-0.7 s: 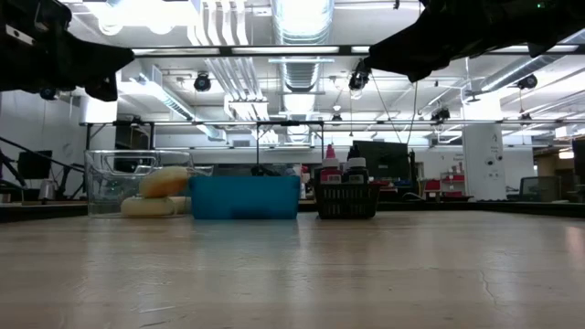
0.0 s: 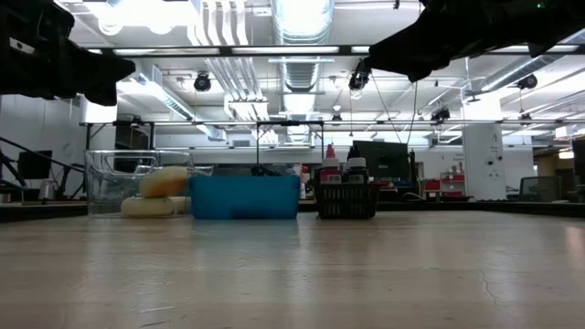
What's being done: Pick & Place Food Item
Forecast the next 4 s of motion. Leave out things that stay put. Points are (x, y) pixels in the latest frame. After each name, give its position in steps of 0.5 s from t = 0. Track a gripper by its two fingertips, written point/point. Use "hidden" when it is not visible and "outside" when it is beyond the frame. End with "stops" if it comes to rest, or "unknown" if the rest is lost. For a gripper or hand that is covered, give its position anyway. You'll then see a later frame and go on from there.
robot's right gripper: (368, 53)/(363, 63) (368, 53)/(363, 63) (368, 29)/(363, 47) (407, 50)/(399, 65) (444, 79)/(432, 95) (461, 74)/(446, 91) (481, 54)/(460, 74) (480, 61)/(460, 80) (480, 61)/(460, 80)

